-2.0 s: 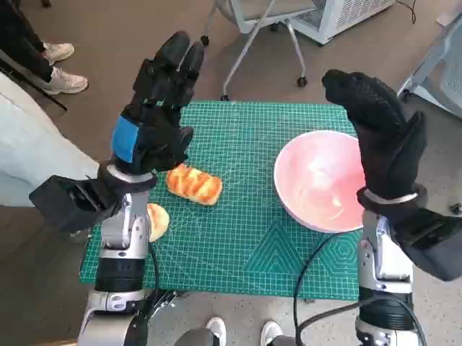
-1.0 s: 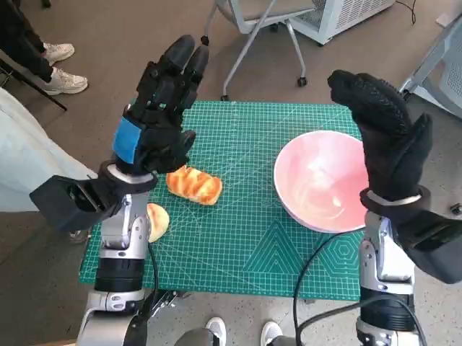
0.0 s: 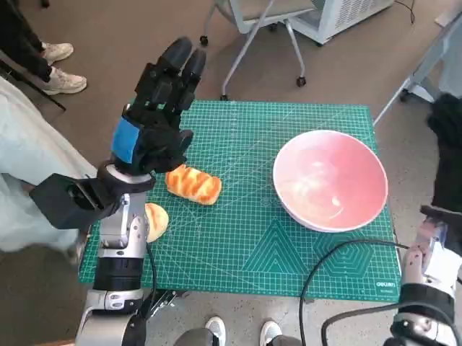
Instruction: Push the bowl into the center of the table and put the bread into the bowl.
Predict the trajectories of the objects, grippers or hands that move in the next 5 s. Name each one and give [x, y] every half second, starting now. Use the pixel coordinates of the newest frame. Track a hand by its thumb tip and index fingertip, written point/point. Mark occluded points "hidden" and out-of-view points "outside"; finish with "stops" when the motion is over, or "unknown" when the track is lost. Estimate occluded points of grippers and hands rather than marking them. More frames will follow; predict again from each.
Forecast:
pink bowl: [330, 181] [330, 181] [329, 180] [319, 178] [296, 173] [284, 172] [271, 170] stops
hand on the left: [189, 133]/[186, 40] [188, 136]/[185, 44] [184, 136]/[181, 43] [179, 134]/[174, 40] [176, 139]/[168, 44] [173, 139]/[162, 46] [169, 140]/[156, 48] [176, 138]/[164, 44] [182, 135]/[172, 40] [188, 135]/[180, 38] [190, 146]/[183, 50]
hand on the right: [461, 141]/[435, 105] [461, 166]/[439, 138] [456, 163]/[420, 147] [427, 152]/[390, 136] [406, 139]/[369, 124] [394, 130]/[357, 116] [383, 120]/[345, 109] [397, 120]/[341, 100] [410, 119]/[338, 91] [421, 119]/[334, 84] [416, 119]/[327, 86]

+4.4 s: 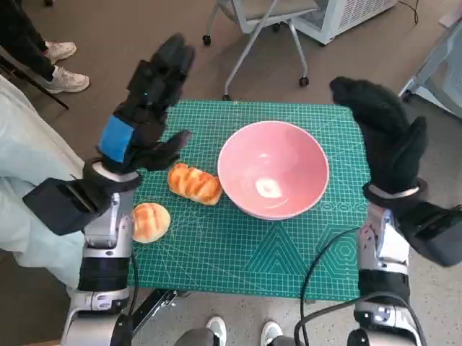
hand on the left: [188, 133]/[179, 36] [190, 144]/[183, 48] [192, 154]/[186, 59] [194, 165]/[190, 71] [160, 190]/[186, 117] [171, 198]/[195, 135] [177, 203]/[199, 151] [183, 199]/[206, 150] [190, 196]/[214, 153] [191, 195]/[212, 161] [189, 195]/[207, 163]
hand on the right: [422, 119]/[335, 84] [417, 119]/[328, 86] [412, 118]/[321, 87] [408, 118]/[315, 89] [414, 118]/[322, 89] [417, 118]/[326, 88] [418, 118]/[329, 90] [419, 119]/[332, 91] [421, 121]/[334, 93] stops

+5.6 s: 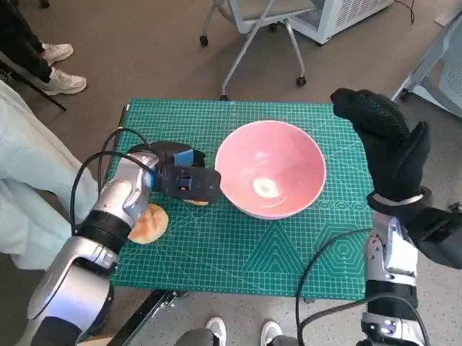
long striped bread: [188, 185] [178, 169] [194, 135] [231, 131] [269, 143] [273, 157] [261, 176] [257, 185] stops
hand on the left: [186, 195]/[202, 165] [176, 180]/[191, 148] [180, 150]/[209, 117] [214, 146]/[248, 111] [252, 157]/[286, 124] [258, 163]/[293, 130] [248, 163]/[290, 122] [219, 170]/[267, 112] [162, 184]/[204, 118] [133, 205]/[170, 138] [133, 227]/[171, 164]
hand on the right: [423, 123]/[335, 95] [424, 124]/[336, 95] [424, 123]/[335, 95] [423, 126]/[335, 97] [425, 129]/[338, 100] [427, 133]/[340, 102] [424, 133]/[338, 102] [416, 132]/[332, 101] [410, 130]/[326, 100] [405, 127]/[321, 99] [402, 125]/[318, 99]

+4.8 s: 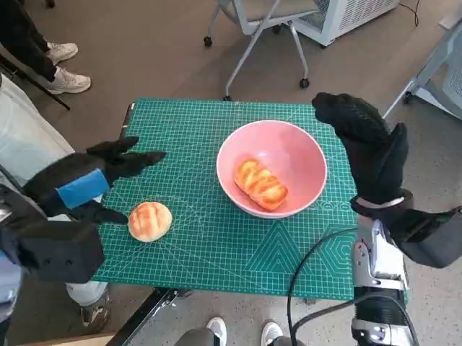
round bread bun: [148, 223] [148, 223] [148, 223] [148, 223] [145, 225] [140, 225] [146, 210] [182, 179] [235, 169] [264, 160] [273, 157]
hand on the left: [128, 221]/[165, 155] [142, 236]/[181, 177] [144, 240]/[181, 192] [143, 240]/[178, 205] [140, 240]/[171, 217] [137, 239]/[164, 224] [140, 227]/[172, 207] [174, 198]/[207, 174] [228, 187]/[261, 168] [257, 178]/[291, 163] [265, 175]/[301, 155]
hand on the right: [401, 125]/[317, 99] [404, 125]/[319, 100] [407, 126]/[321, 100] [410, 126]/[324, 100] [411, 126]/[325, 100] [410, 126]/[324, 101] [410, 125]/[325, 100] [408, 124]/[324, 100] [409, 124]/[323, 99] [412, 124]/[326, 99] [415, 125]/[328, 99]

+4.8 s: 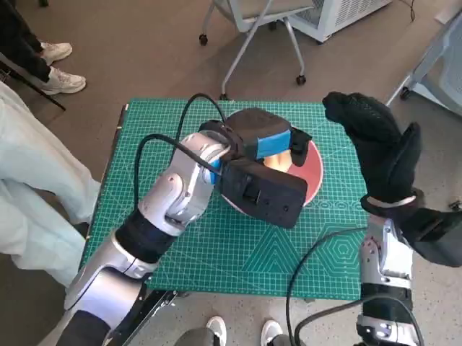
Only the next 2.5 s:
round bread bun: [273, 156] [274, 158] [275, 159] [278, 163] [280, 167] [279, 167]
hand on the left: [265, 174]/[300, 162] [266, 176]/[303, 144] [268, 177]/[307, 127] [267, 175]/[303, 105] [247, 152]/[254, 64] [225, 144]/[221, 48]
hand on the right: [414, 125]/[328, 99] [415, 125]/[329, 99] [416, 126]/[329, 100] [417, 126]/[330, 100] [423, 120]/[331, 89] [429, 114]/[333, 78]

